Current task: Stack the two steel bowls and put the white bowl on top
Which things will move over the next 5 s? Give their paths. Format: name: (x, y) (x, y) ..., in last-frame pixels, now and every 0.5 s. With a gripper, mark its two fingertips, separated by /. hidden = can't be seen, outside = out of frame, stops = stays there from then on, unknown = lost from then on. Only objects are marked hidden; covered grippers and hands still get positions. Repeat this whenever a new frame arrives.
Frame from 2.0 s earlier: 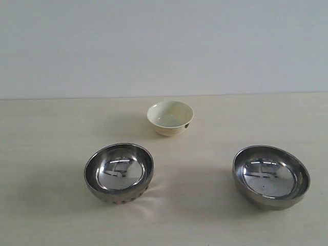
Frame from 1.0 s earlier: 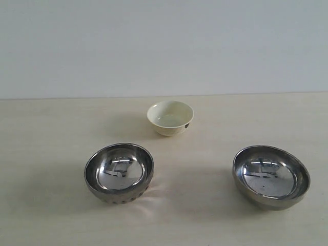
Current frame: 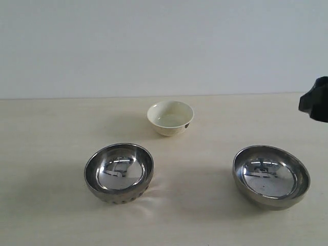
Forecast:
smooth steel bowl: (271, 177) (271, 177) (270, 177) (262, 175) (236, 170) (192, 165) (185, 171) (187, 176) (188, 179) stops
robot's right gripper: (305, 100)/outside (276, 158)/outside (271, 182)/(324, 193) (290, 179)/(293, 180) (248, 161)/(250, 162) (221, 170)/(223, 170) (210, 170)/(212, 171) (212, 175)/(214, 175) (213, 176)/(215, 176) (198, 168)/(224, 171) (172, 114)/(200, 114)

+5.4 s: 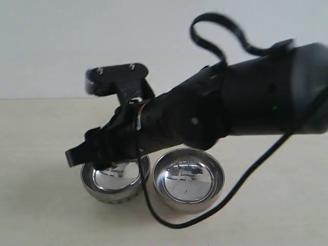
smooth steel bowl: (189, 181) (189, 181) (195, 182) (195, 182) (195, 182) (196, 183) (197, 183) stops
dimpled steel bowl: (116, 173) (116, 173) (124, 172) (148, 156) (173, 140) (191, 159) (204, 170) (200, 178) stops
robot's right gripper: (86, 156)/(118, 145) (78, 197)/(107, 182) (90, 198)/(96, 195) (80, 177)/(81, 177) (134, 152)/(135, 152) (171, 168)/(172, 167) (165, 175)/(166, 174) (162, 183)/(165, 181) (147, 174)/(167, 162) (165, 181)/(165, 180) (156, 172)/(156, 172)

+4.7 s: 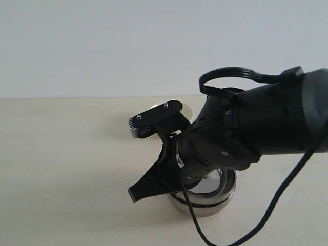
white ceramic bowl: (170, 118) (170, 118) (170, 118) (170, 118) (170, 118) (170, 118) (170, 118) (164, 118) (158, 115) (158, 104) (180, 120)
robot's right gripper: (165, 181)/(165, 181) (155, 169)/(155, 169) (154, 169)/(154, 169) (213, 153)/(214, 153) (202, 151)/(202, 151) (190, 103)/(220, 104) (176, 99)/(201, 104) (180, 114)/(184, 115) (177, 114)/(177, 114) (180, 89)/(180, 89) (196, 92)/(196, 92)

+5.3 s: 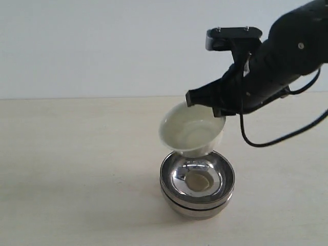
white ceramic bowl: (192, 129) (200, 169) (197, 167) (197, 169) (198, 171) (199, 173) (200, 175) (199, 176) stops
robot's right gripper: (216, 112)/(217, 112) (224, 150)/(224, 150) (220, 149)/(220, 149) (221, 151)/(221, 151) (220, 152)/(222, 152) (209, 150)/(226, 148) (227, 149)/(227, 149) (222, 163)/(222, 163) (214, 148)/(214, 148) (209, 163)/(209, 163) (207, 148)/(207, 148)

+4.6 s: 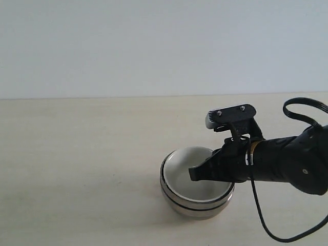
robot's right gripper: (209, 164)/(209, 164) (207, 140)/(207, 140) (233, 97)/(233, 97) outside outside stops

